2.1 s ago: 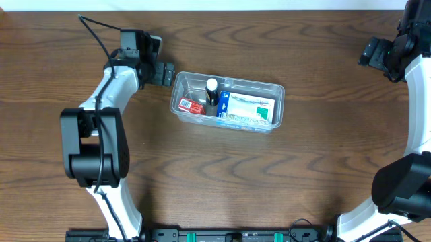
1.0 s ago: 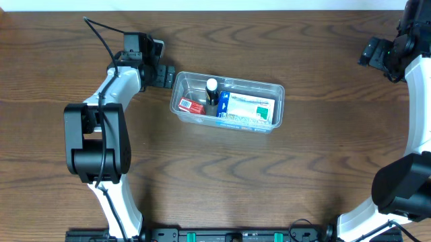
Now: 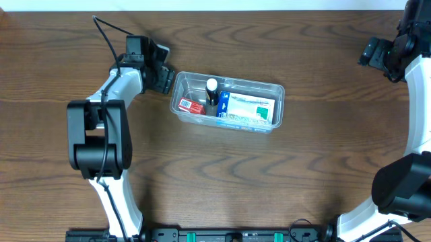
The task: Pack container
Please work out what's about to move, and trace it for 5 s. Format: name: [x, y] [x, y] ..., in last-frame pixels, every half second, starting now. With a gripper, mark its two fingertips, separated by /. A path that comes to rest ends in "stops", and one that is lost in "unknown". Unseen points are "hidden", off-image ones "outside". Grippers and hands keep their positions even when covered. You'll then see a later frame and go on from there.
robot's left gripper: [149, 74]/[168, 81] [152, 74]/[167, 80] [139, 64]/[157, 68] [172, 86]/[191, 90] [180, 85]/[198, 90] [181, 86]/[202, 91] [180, 84]/[203, 90] [175, 84]/[205, 91] [144, 86]/[183, 96] [126, 130]/[166, 141] [89, 116]/[133, 115]

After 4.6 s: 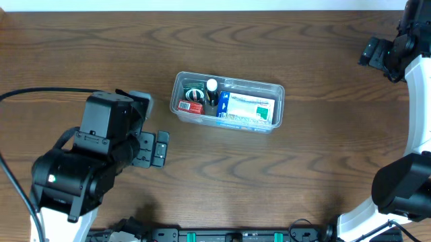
robot's left gripper: [122, 130]/[163, 140] [83, 117]/[127, 115] [91, 127]/[131, 124] [103, 135]/[140, 133] [103, 138]/[140, 136] stops
robot's right gripper: [369, 58]/[404, 73] [369, 58]/[404, 73] [369, 58]/[404, 73] [369, 58]/[404, 73] [369, 58]/[404, 73] [369, 58]/[404, 73] [369, 58]/[404, 73] [368, 57]/[405, 70] [379, 18]/[428, 31] [330, 101]/[375, 95] [312, 132]/[351, 123]

